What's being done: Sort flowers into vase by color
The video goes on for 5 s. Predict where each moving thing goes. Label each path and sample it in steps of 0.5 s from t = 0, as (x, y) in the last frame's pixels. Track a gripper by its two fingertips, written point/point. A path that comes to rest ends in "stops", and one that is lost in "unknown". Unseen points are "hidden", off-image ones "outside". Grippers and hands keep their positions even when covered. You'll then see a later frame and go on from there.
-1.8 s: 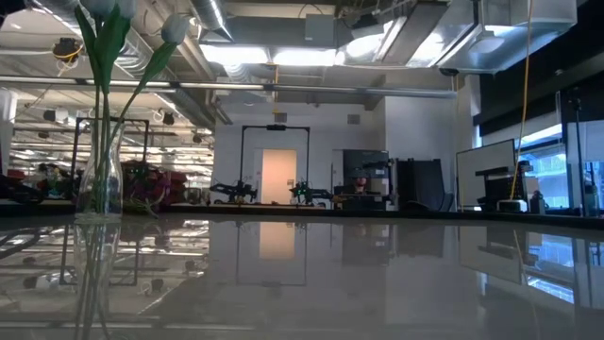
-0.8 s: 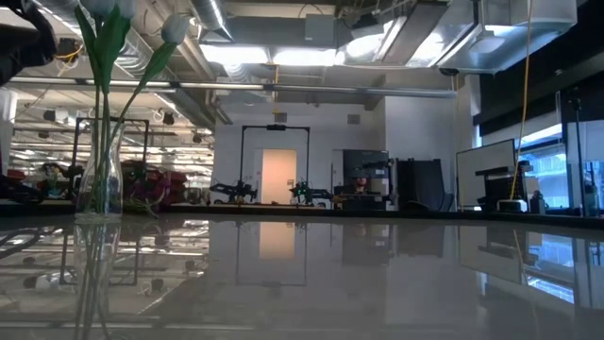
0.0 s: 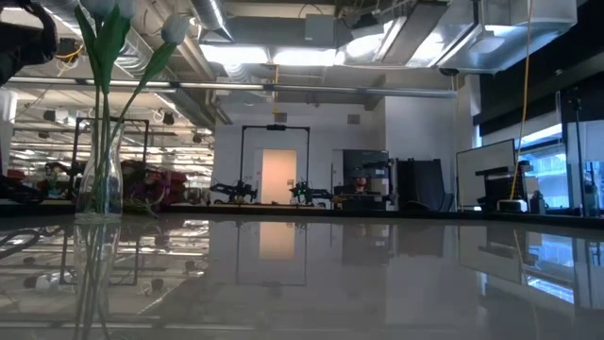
robot's right gripper: outside outside outside outside/(263, 8) outside (309, 49)/(323, 57) (469, 145)/(466, 141) (484, 147)/(481, 143) (467, 120)/(463, 117) (468, 62)/(462, 70) outside

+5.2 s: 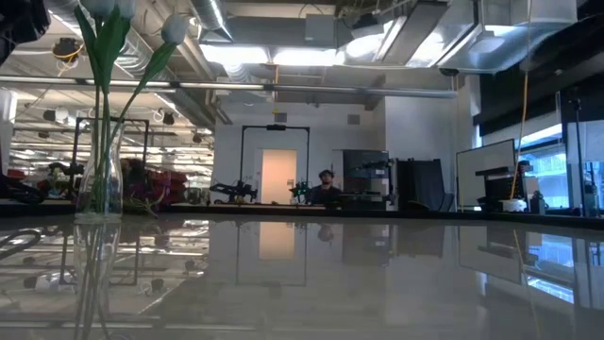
robot's left gripper: outside outside outside outside outside outside outside outside outside (85, 117)/(76, 112) (117, 118)/(111, 113)

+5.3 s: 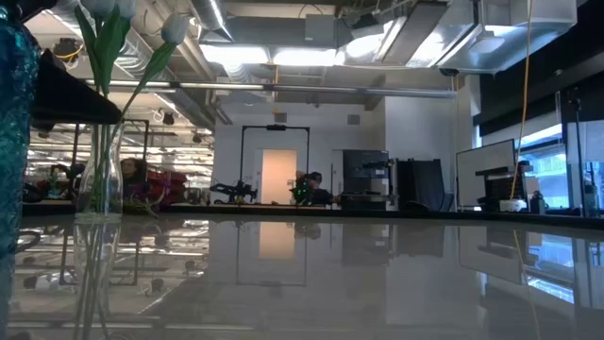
blue textured glass vase with flowers: (9, 137) (7, 135) (7, 134) (15, 135) (20, 136) (23, 135) (25, 134) (33, 134) (41, 135) (55, 137) (72, 141)
robot's left gripper: (119, 117)/(115, 113) (117, 111)/(112, 107) (122, 110)/(117, 106) (133, 117)/(129, 114) (131, 118)/(127, 115) (126, 104)/(121, 100) (40, 54)/(11, 34) (6, 58)/outside (46, 72)/outside (52, 67)/outside (79, 60)/(20, 24)

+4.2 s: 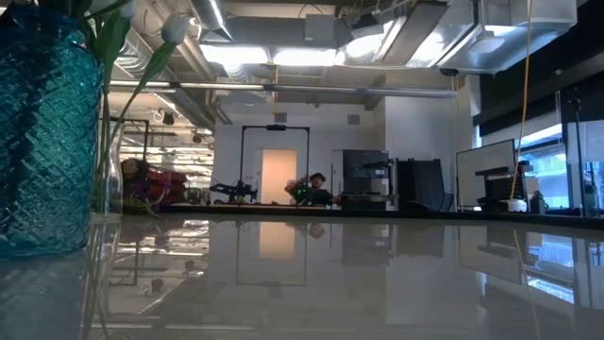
blue textured glass vase with flowers: (44, 135) (62, 139) (79, 143) (96, 146) (83, 147) (71, 147) (59, 147) (52, 145) (43, 143) (30, 142) (24, 141)
robot's left gripper: (55, 70)/outside (50, 47)/outside (82, 56)/(20, 18) (105, 60)/(56, 28) (129, 72)/(82, 39) (130, 72)/(78, 38) (131, 74)/(79, 41) (135, 71)/(85, 39) (138, 70)/(90, 39) (94, 51)/(32, 14) (67, 48)/outside

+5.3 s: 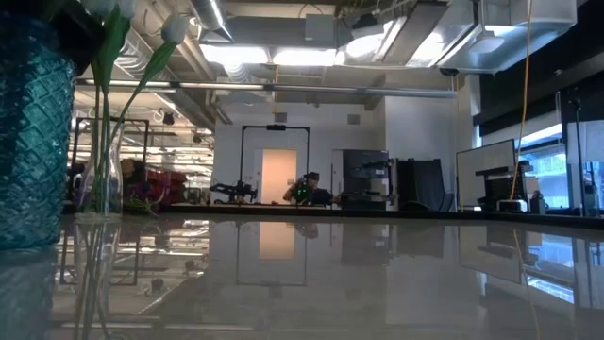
blue textured glass vase with flowers: (28, 141) (36, 143) (56, 150) (75, 155) (85, 158) (72, 158) (52, 157) (53, 158) (53, 159) (42, 158) (66, 160)
robot's left gripper: (91, 46)/(29, 6) (163, 60)/(126, 31) (148, 20)/outside (182, 21)/outside (185, 17)/outside (161, 45)/(138, 13) (139, 36)/outside (120, 82)/(91, 51) (77, 99)/(30, 66) (45, 123)/outside (58, 150)/(12, 127)

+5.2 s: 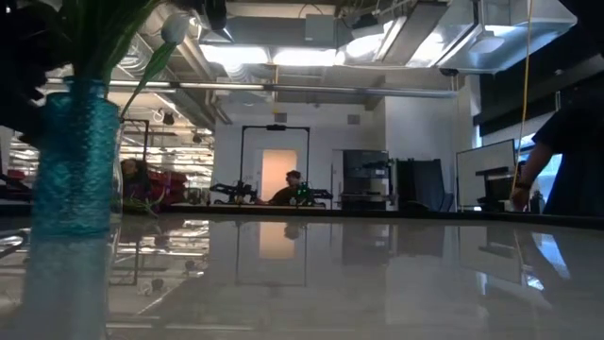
blue textured glass vase with flowers: (76, 161) (135, 161) (144, 161) (164, 157) (174, 157) (178, 161) stops
robot's left gripper: (84, 158)/(43, 138) (144, 155)/(114, 137) (151, 138)/(122, 116) (148, 142)/(120, 119) (165, 102)/(136, 74) (167, 104)/(140, 77) (163, 107)/(136, 81) (111, 55)/(71, 19) outside (182, 57)/(200, 53) (151, 144)/(172, 147)
robot's right gripper: outside (138, 9)/(139, 10) (148, 28)/(154, 35) outside/(167, 2) outside/(194, 1) outside outside/(278, 8) outside outside outside outside

